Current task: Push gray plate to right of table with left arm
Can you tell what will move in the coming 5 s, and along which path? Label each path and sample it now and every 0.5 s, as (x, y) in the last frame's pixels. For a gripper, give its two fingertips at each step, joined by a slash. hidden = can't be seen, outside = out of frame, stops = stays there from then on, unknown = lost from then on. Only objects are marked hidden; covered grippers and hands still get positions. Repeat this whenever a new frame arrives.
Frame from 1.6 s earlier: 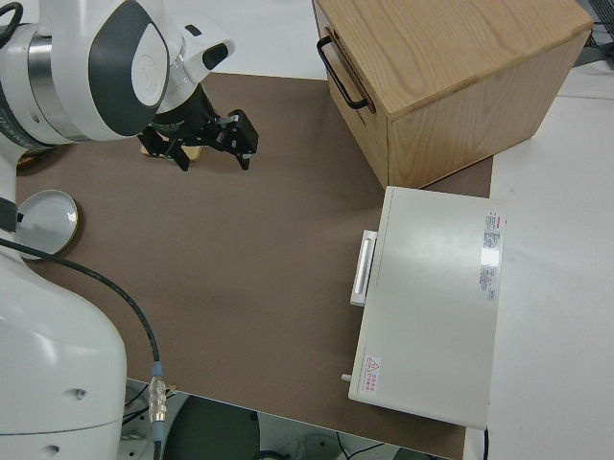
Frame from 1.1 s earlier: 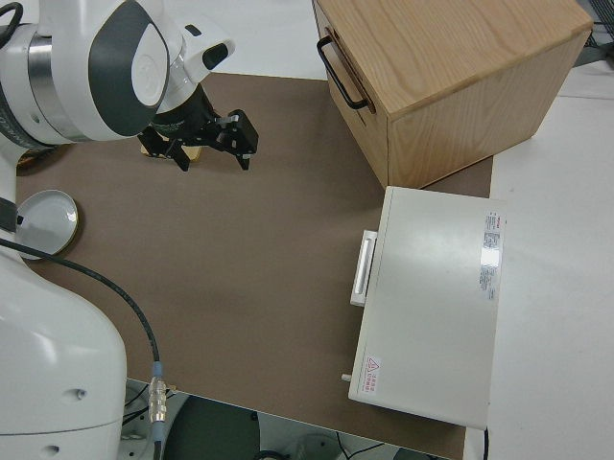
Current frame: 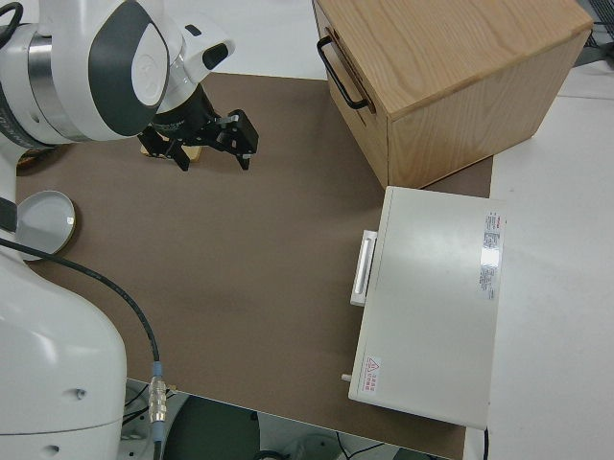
gray plate: (43, 225) (56, 228) (90, 237) (129, 248) (169, 259) (202, 263) (213, 264) (222, 264) stops
left black gripper: (15, 222)/(11, 229) (31, 225)/(26, 231) (63, 236)/(58, 240) (99, 249)/(95, 252) (135, 262)/(132, 264) (168, 269)/(165, 271) (178, 270)/(176, 272) (187, 271)/(183, 273) (189, 262)/(168, 268) (190, 254)/(153, 264) (122, 209)/(80, 217)

